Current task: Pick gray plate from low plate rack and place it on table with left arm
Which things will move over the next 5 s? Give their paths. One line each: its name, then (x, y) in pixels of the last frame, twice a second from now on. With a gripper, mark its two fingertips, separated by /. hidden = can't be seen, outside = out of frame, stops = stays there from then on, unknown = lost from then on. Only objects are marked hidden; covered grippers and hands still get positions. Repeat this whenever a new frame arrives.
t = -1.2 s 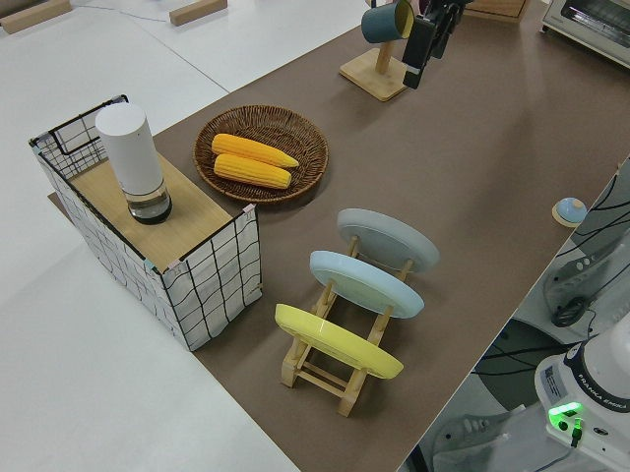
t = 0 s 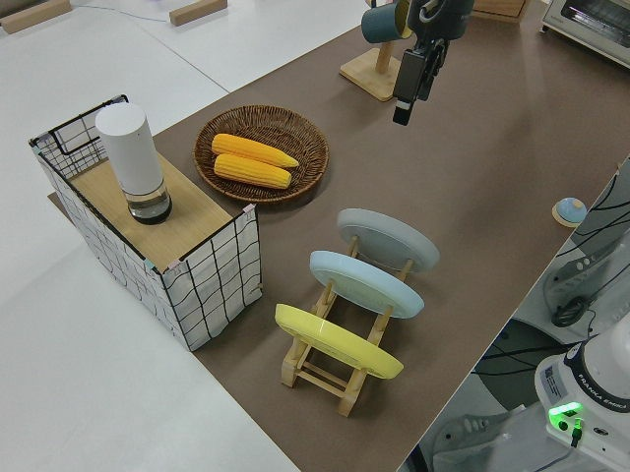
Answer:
gray plate: (388, 241) (388, 241) (388, 241) (388, 241) (388, 241) (389, 236) (390, 225) (392, 215) (416, 191) (435, 175) (443, 170)
black robot gripper: (400, 124)/(422, 99) (397, 164)/(418, 144) (386, 190)/(407, 173) (374, 215)/(395, 201) (371, 229)/(384, 220) (375, 226)/(380, 220) (378, 214)/(383, 208) (380, 202)/(385, 197) (402, 182)/(407, 176) (421, 173)/(424, 167) (429, 175)/(432, 169)

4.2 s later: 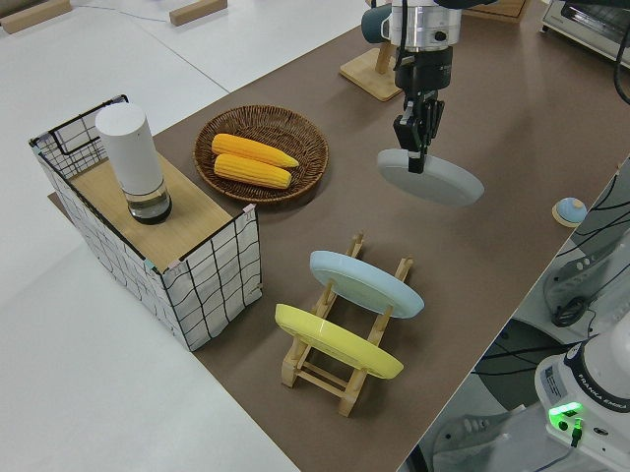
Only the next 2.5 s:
gray plate: (430, 178) (438, 173) (446, 168) (453, 171) (458, 187) (453, 189)
black robot gripper: (415, 172)/(419, 166) (424, 174)/(427, 168) (432, 176)/(436, 170) (439, 184)/(442, 178) (441, 205)/(444, 199) (431, 209)/(440, 196)

